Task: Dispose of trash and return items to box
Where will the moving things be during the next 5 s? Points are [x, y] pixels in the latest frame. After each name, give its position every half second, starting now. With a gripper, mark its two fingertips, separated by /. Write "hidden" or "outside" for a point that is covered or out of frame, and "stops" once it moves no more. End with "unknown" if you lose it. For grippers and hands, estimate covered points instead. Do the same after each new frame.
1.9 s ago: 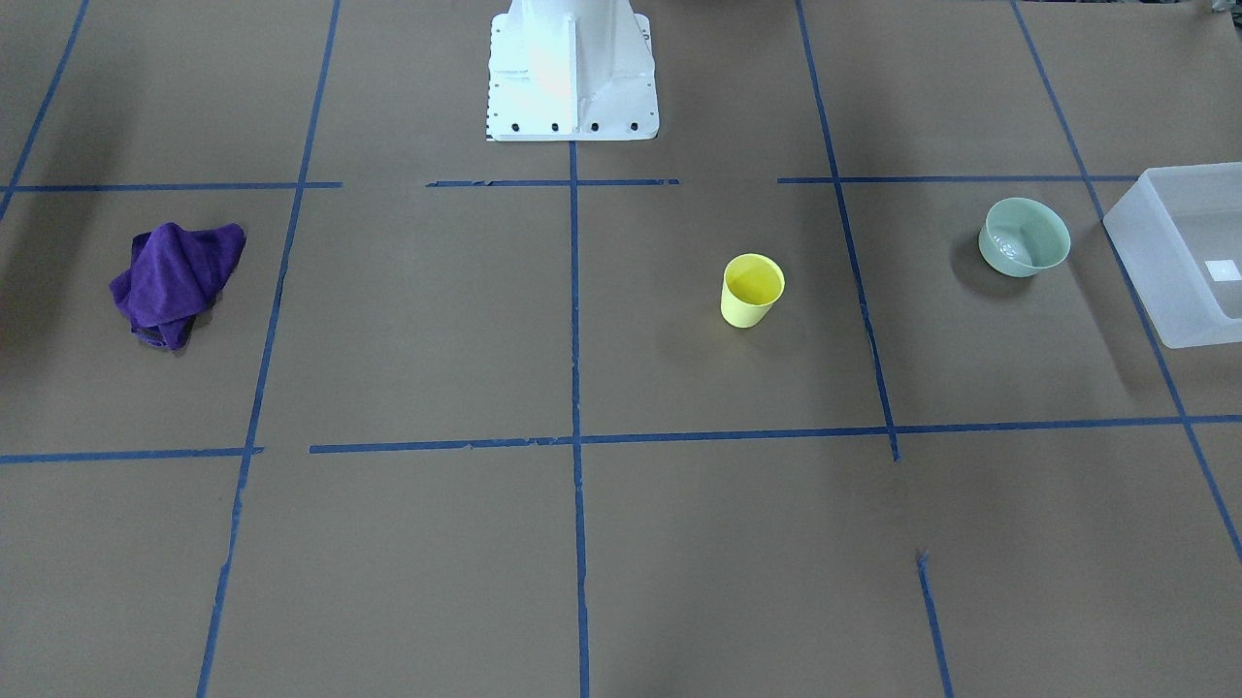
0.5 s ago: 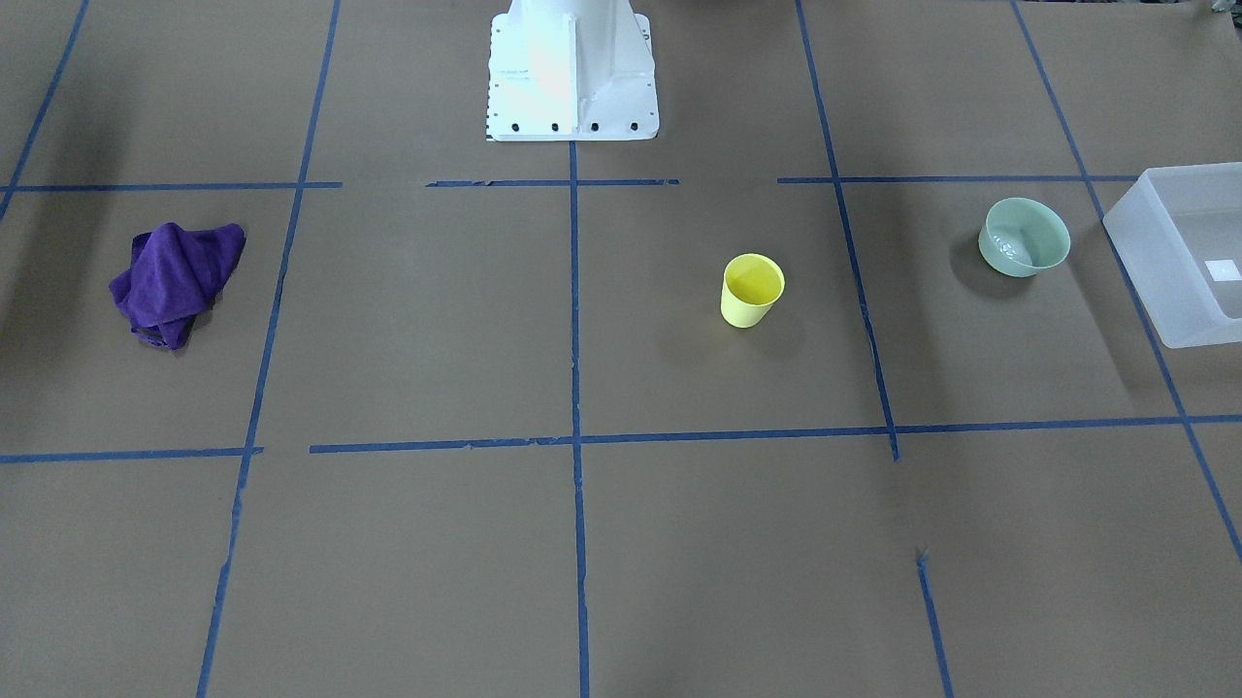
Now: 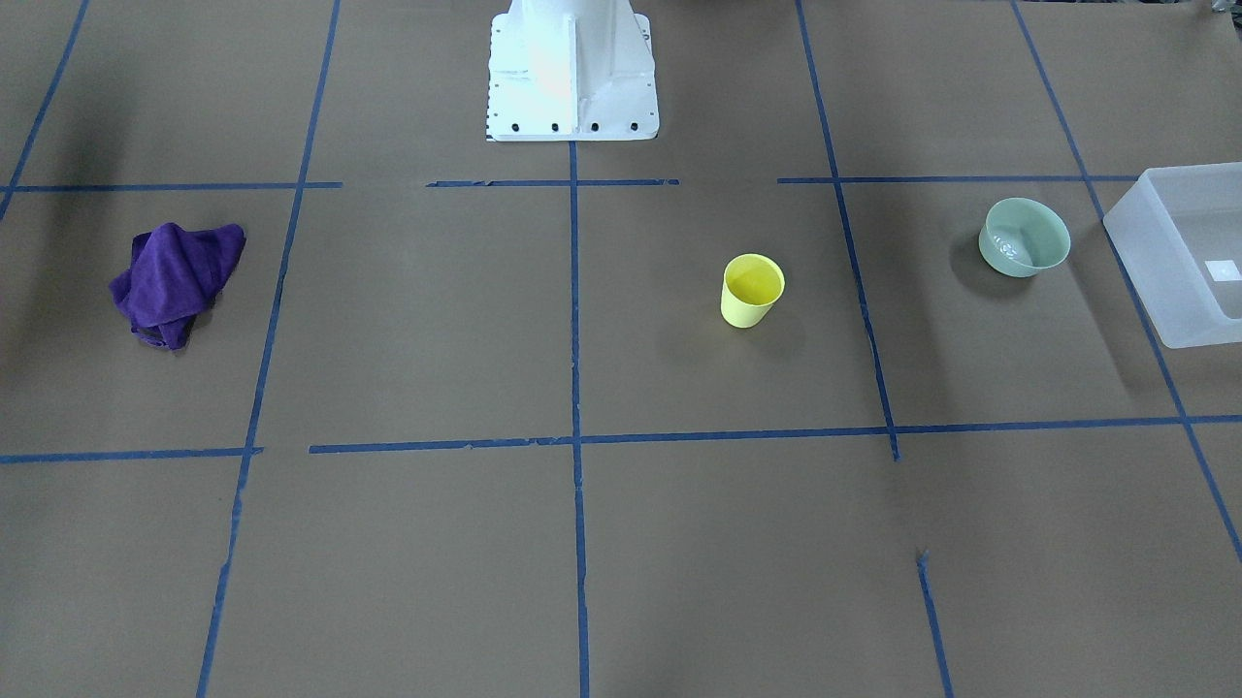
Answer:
purple cloth: [175, 281] [175, 281] [173, 281] [153, 281] [104, 287] [66, 293] hidden hidden hidden hidden hidden
yellow cup: [751, 289] [751, 289] [751, 289] [751, 289] [751, 289] [751, 289] [751, 289] [751, 289] [751, 289] [751, 289] [856, 282]
left gripper: outside outside [131, 271]/[204, 250] [124, 261]/[158, 252] [57, 254]/[71, 249] [0, 250]/[6, 246] outside outside outside outside outside
right gripper: outside outside outside outside outside outside [1044, 262]/[1119, 295] [870, 299]/[937, 312] [792, 303]/[844, 305] [767, 289]/[800, 285] [875, 276]/[899, 274]

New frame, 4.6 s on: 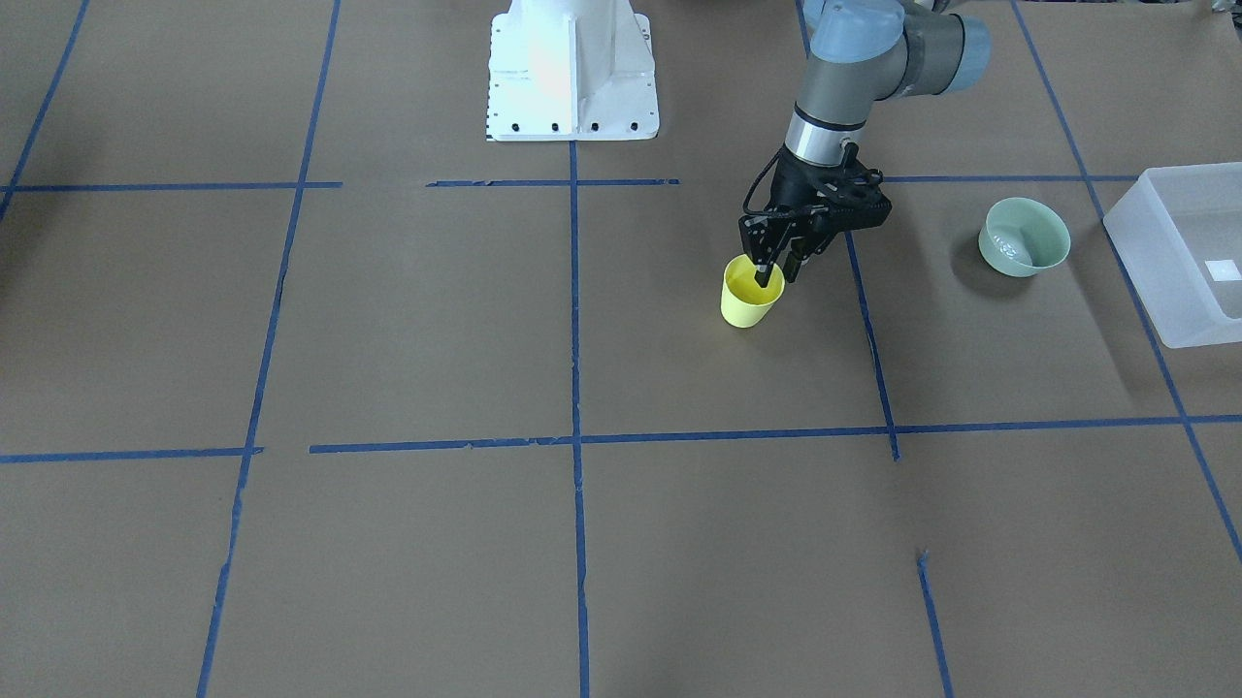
yellow cup: [751, 289] [895, 279] [1040, 269] [1145, 262] hidden hidden [1188, 233] [1191, 236] [1194, 240] stops
right gripper: [761, 285]/[788, 279] [918, 273]/[941, 272] [1075, 261]/[1094, 265] [1190, 252]/[1205, 260] outside outside [1226, 225]/[1238, 231] [1194, 234]/[1211, 242] [1148, 246]/[1174, 258] [1103, 258]/[1138, 273] [1081, 261]/[1109, 274]

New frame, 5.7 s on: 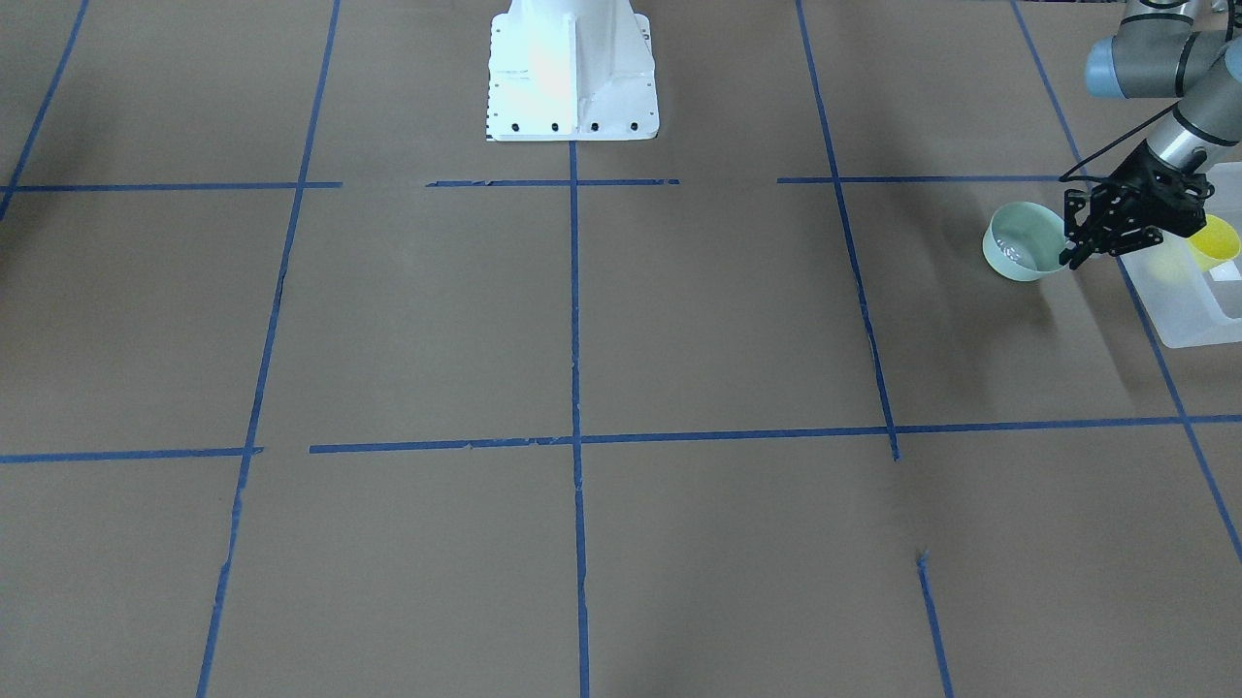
pale green bowl: [1027, 240] [1009, 230] [1111, 220] [1224, 209] hidden hidden hidden [1236, 285] stops

